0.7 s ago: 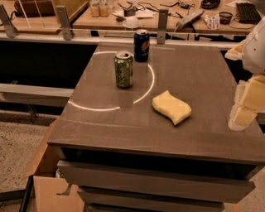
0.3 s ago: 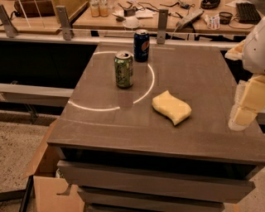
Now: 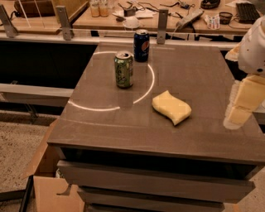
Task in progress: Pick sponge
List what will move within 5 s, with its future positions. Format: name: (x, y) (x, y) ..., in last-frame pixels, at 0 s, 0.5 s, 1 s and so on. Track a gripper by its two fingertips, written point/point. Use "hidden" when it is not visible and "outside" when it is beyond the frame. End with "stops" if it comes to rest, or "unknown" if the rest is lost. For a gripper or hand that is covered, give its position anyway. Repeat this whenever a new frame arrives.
yellow sponge: (171, 108) (171, 108) (171, 108) (171, 108) (171, 108) (171, 108) (171, 108) (172, 108) (173, 108) (170, 93) (165, 82)
robot gripper with yellow fingers: (230, 126)/(232, 101) (208, 121)/(211, 99) (191, 120)/(198, 99) (178, 120)/(189, 101) (166, 119)/(181, 101) (161, 120)/(177, 101) (156, 121)/(174, 102) (159, 118)/(173, 102) (162, 114)/(171, 103) (161, 100)/(169, 89) (158, 91)/(164, 80)

